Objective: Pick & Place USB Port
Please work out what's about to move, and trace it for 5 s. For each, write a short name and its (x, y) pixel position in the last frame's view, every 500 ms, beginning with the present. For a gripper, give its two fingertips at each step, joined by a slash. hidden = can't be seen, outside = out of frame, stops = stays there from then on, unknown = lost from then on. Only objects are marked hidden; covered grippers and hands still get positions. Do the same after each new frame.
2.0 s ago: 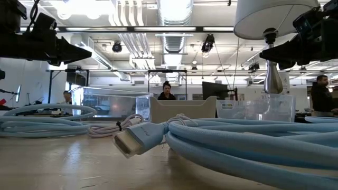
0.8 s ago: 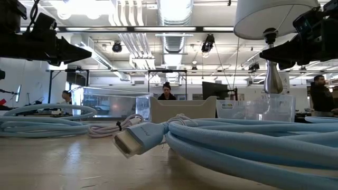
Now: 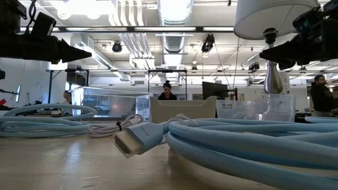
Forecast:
robot's left gripper: (90, 57)/(90, 57) (90, 59)/(91, 56) (91, 38)/(90, 34) (95, 28)/(94, 25) (103, 40)/(101, 37) (108, 48)/(105, 44) (114, 45)/(111, 40) (117, 42)/(110, 36) (114, 52)/(107, 45) (87, 67)/(79, 56) outside
robot's right gripper: (262, 55)/(260, 56) (262, 55)/(260, 56) (262, 55)/(260, 56) (262, 55)/(260, 56) (262, 55)/(260, 56) (261, 25)/(260, 27) (257, 13)/(255, 16) (224, 23)/(222, 28) (210, 40)/(209, 43) (204, 49)/(203, 51) (204, 48)/(203, 50)

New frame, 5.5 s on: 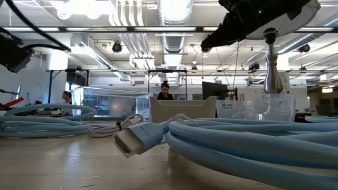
white coiled cable: hidden hidden hidden (55, 30) (104, 43) (118, 71) (122, 98) (121, 107) (120, 106) (119, 107) (118, 108)
robot's left gripper: outside outside outside (74, 29)/(73, 30) (106, 27)/(107, 29) (112, 66)/(113, 68) (116, 86)/(118, 88) (112, 94)/(116, 98) (113, 84)/(118, 90) (115, 91)/(119, 96) (128, 76)/(132, 80)
robot's right gripper: (203, 45)/(202, 48) (203, 46)/(202, 48) (203, 46)/(202, 48) (203, 46)/(202, 48) (203, 47)/(202, 49) (204, 48)/(203, 50) (205, 53)/(205, 55) (206, 53)/(205, 55) (206, 54)/(205, 56) (208, 56)/(207, 60) (256, 71)/(252, 77)

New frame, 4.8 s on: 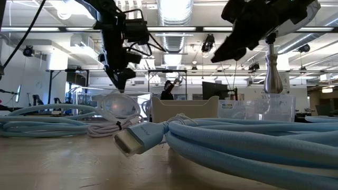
white coiled cable with large plugs: hidden hidden hidden hidden hidden hidden (292, 54) (228, 67) (219, 70) (213, 71) (200, 67)
robot's left gripper: (118, 85)/(122, 90) (142, 68)/(146, 72) (148, 65)/(153, 68) (148, 65)/(153, 68) (148, 65)/(152, 69) (148, 65)/(152, 69) (159, 69)/(162, 68) (175, 61)/(177, 53) (186, 54)/(188, 45) stops
robot's right gripper: (217, 57)/(214, 63) (318, 74)/(311, 82) outside outside outside outside (288, 60)/(288, 60) (237, 60)/(237, 60) (226, 58)/(226, 58) (223, 61)/(223, 61) (213, 61)/(213, 61)

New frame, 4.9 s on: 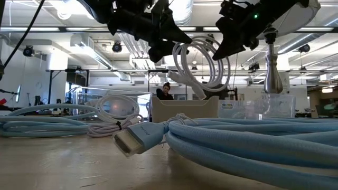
white coiled cable with large plugs: (201, 65) (194, 78) (186, 73) (153, 55) (122, 68) (121, 94) (116, 101) stops
beige plastic bin: (185, 112) (185, 112) (185, 112) (185, 112) (185, 112) (186, 112) (197, 112) stops
translucent plastic bin: (256, 110) (256, 110) (256, 110) (256, 110) (256, 110) (256, 110) (263, 110) stops
robot's left gripper: (187, 52)/(190, 43) (185, 55)/(186, 53) (181, 54)/(181, 53) (146, 28)/(147, 27) (120, 50)/(120, 50) (119, 71)/(120, 70) (104, 91)/(107, 89) (106, 80)/(110, 78) (118, 67)/(119, 63) (114, 69)/(111, 64) (114, 74)/(107, 70)
robot's right gripper: (214, 59)/(214, 59) (207, 61)/(209, 61) (211, 45)/(214, 45) (219, 46)/(221, 46) (221, 51)/(223, 50) (223, 55)/(225, 54) (222, 55)/(224, 54) (221, 54)/(224, 53) (221, 54)/(223, 54) (214, 66)/(217, 65) (211, 65)/(214, 64)

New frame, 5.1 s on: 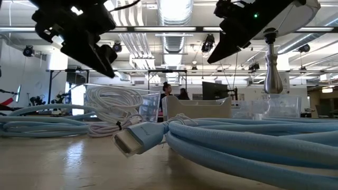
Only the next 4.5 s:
light blue coiled cable: (45, 122) (47, 122) (49, 122) (65, 112) (102, 87) (134, 63) (139, 52) (140, 59) (142, 56) (145, 53)
pale pink bundled cable: (116, 127) (116, 127) (116, 127) (123, 126) (140, 126) (154, 125) stops
robot's left gripper: (114, 76)/(106, 73) (106, 111)/(96, 113) (99, 116)/(89, 117) (106, 107)/(106, 107) (132, 63)/(132, 63) (138, 26)/(138, 26) (141, 14)/(141, 15) (142, 32)/(142, 32) (150, 43)/(150, 44) (149, 42)/(149, 42)
robot's right gripper: (209, 62)/(212, 61) (208, 61)/(211, 60) (208, 61)/(212, 60) (208, 61)/(211, 60) (194, 44)/(199, 50) (192, 53)/(196, 57) (169, 82)/(174, 87) (160, 65)/(164, 68) (159, 40)/(159, 48) (166, 22)/(161, 32)

